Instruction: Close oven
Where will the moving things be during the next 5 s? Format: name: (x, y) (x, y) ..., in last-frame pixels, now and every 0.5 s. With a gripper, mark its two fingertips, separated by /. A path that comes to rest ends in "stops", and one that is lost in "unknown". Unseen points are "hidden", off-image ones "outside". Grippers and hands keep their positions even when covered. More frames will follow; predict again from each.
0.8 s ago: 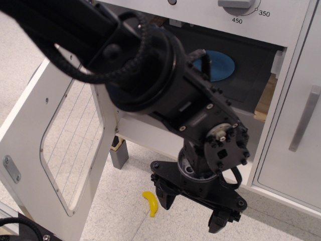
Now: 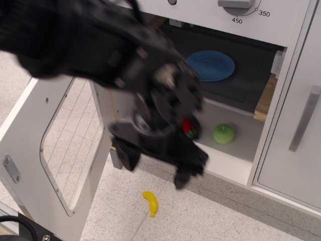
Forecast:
white oven door with window: (64, 140) (64, 140) (64, 140) (64, 140) (73, 144) (108, 141) (138, 133) (162, 117) (170, 110) stops
black robot gripper: (130, 170)/(180, 188) (73, 116)/(121, 129) (28, 81)/(72, 92) (16, 98)/(60, 109) (26, 110)/(82, 122) (84, 113)/(134, 110) (141, 108)/(184, 95) (196, 93)/(231, 75) (198, 85)/(244, 68) (169, 109)/(222, 105) (161, 150)/(203, 161)

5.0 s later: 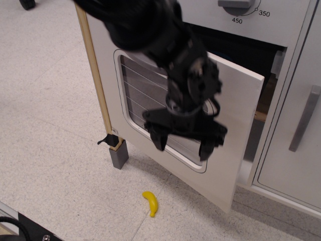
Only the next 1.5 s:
white oven door with window: (172, 109) (174, 107) (177, 103) (179, 100)
black robot gripper: (161, 150)/(203, 161) (185, 133)/(224, 141) (201, 121)/(239, 127) (209, 112)/(246, 118)

